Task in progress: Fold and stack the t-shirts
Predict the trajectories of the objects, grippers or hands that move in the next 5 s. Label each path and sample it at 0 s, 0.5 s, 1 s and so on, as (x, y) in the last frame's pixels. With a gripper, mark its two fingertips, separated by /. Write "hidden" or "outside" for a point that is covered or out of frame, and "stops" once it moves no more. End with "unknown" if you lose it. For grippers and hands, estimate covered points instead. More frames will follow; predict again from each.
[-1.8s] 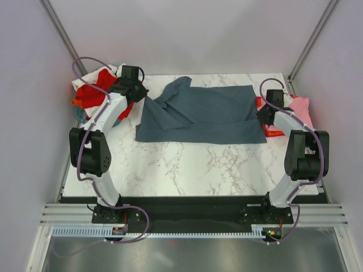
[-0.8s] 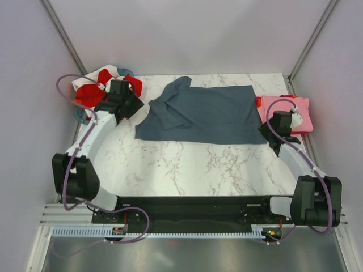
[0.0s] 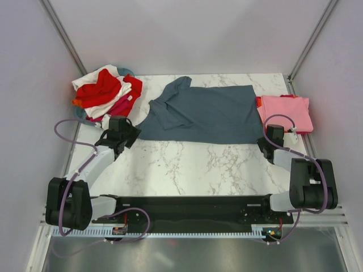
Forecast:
blue-grey t-shirt: (202, 114) (202, 114) (202, 114) (202, 115) (202, 116) (201, 116) (201, 116) (199, 112) (194, 102) (195, 107) (192, 117)
robot's left gripper: (135, 138)/(140, 130) (138, 140)/(141, 134) (137, 140)/(140, 134) (135, 134)/(135, 134) (133, 138)/(133, 138) (133, 146)/(136, 139) (132, 138)/(132, 137) (131, 135)/(131, 135) (118, 93)/(118, 93) (82, 63)/(82, 63) (113, 65)/(113, 65)
robot's right gripper: (260, 141)/(260, 142) (260, 144)/(260, 144) (259, 145)/(259, 145) (258, 145)/(258, 145) (260, 143)/(260, 143) (259, 145)/(259, 145) (259, 145)/(259, 145) (258, 144)/(258, 144) (268, 96)/(268, 96) (304, 61)/(304, 61) (277, 66)/(277, 66)

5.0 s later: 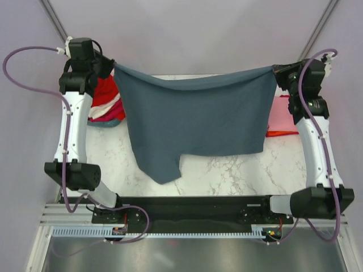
blue-grey t-shirt: (192, 118) (185, 40) (191, 93) (193, 110) (194, 122) (195, 130) stops
robot's left gripper: (113, 61)/(113, 61) (95, 5)/(95, 5) (128, 97)/(128, 97) (130, 123)/(130, 123) (130, 149)/(130, 149) (123, 164)/(127, 156) (112, 136)/(122, 124) (120, 107)/(130, 96) (136, 87)/(148, 79) (136, 84)/(149, 77) (137, 83)/(150, 78)
robot's right gripper: (275, 66)/(275, 66) (282, 25)/(282, 25) (252, 99)/(252, 99) (253, 131)/(253, 131) (256, 146)/(256, 146) (260, 153)/(263, 160) (265, 131)/(270, 136) (254, 99)/(260, 103) (248, 97)/(254, 100) (246, 94)/(252, 98) (246, 92)/(252, 95)

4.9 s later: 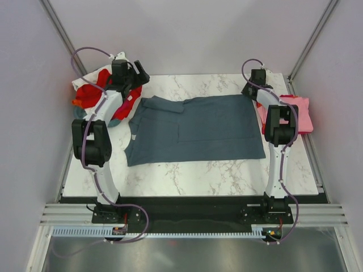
blue-grey t-shirt: (195, 130) (196, 129) (196, 129) (196, 129) (196, 129) (196, 129) (196, 129) (196, 129) (196, 131) (196, 135) (196, 138)
robot's left gripper: (136, 83)/(149, 77) (145, 87)/(157, 83) (148, 94)/(159, 91) (146, 101)/(158, 99) (150, 99)/(153, 98) (152, 98)/(152, 98) (152, 91)/(152, 91) (149, 95)/(149, 95) (146, 94)/(146, 94) (143, 97)/(143, 97) (140, 105)/(140, 105)
robot's right gripper: (246, 93)/(252, 96) (249, 94)/(249, 94) (249, 94)/(249, 94) (249, 94)/(249, 94) (249, 94)/(249, 94) (248, 96)/(248, 96) (248, 96)/(248, 96) (250, 97)/(250, 97) (254, 101)/(254, 101) (256, 105)/(256, 105) (259, 112)/(259, 112)

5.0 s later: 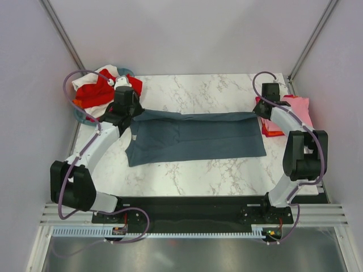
blue-grey t-shirt: (196, 138) (196, 139) (196, 141) (196, 141) (196, 141) (196, 141) (196, 141) (196, 139) (196, 137) (196, 131) (196, 129)
robot's left gripper: (140, 105)/(140, 105) (138, 112)/(138, 112) (139, 131)/(139, 131) (139, 139)/(139, 139) (139, 141)/(139, 141) (139, 140)/(139, 140) (139, 140)/(139, 140) (139, 140)/(139, 140) (140, 116)/(140, 116) (140, 84)/(140, 84) (141, 85)/(141, 85)
robot's right gripper: (259, 112)/(259, 112) (260, 121)/(260, 121) (261, 135)/(261, 135) (257, 129)/(263, 134) (255, 134)/(261, 137) (256, 143)/(261, 147) (258, 144)/(259, 146) (259, 141)/(259, 141) (257, 116)/(257, 116) (257, 93)/(257, 93) (253, 93)/(253, 93)

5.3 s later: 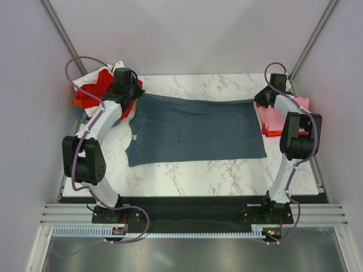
blue-grey t-shirt: (196, 130) (196, 132) (196, 135) (197, 137) stops
robot's left gripper: (141, 90)/(141, 90) (142, 94)/(142, 94) (142, 98)/(142, 98) (139, 109)/(139, 109) (139, 123)/(139, 123) (137, 130)/(137, 130) (138, 139)/(138, 139) (134, 147)/(144, 141) (140, 134)/(147, 129) (145, 128)/(150, 123) (141, 133)/(147, 127)
robot's right gripper: (256, 100)/(256, 100) (260, 102)/(260, 102) (263, 108)/(263, 108) (263, 118)/(263, 118) (262, 128)/(262, 128) (262, 133)/(262, 133) (261, 135)/(263, 137) (257, 123)/(263, 128) (199, 123)/(205, 125) (168, 124)/(173, 124) (169, 132)/(172, 132)

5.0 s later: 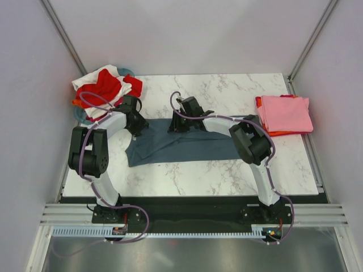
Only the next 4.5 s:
robot's left gripper: (141, 134)/(147, 128) (141, 135)/(147, 129) (141, 135)/(147, 129) (141, 135)/(147, 130) (140, 136)/(146, 130) (139, 136)/(146, 130) (139, 136)/(145, 130) (139, 132)/(146, 126) (140, 146)/(147, 141) (142, 148)/(147, 144)
robot's right gripper: (169, 132)/(171, 132) (173, 138)/(173, 138) (181, 147)/(181, 147) (174, 136)/(180, 135) (157, 139)/(162, 138) (160, 148)/(163, 147) (162, 145)/(168, 143) (169, 137)/(176, 135) (175, 140)/(179, 139) (178, 141)/(178, 141)

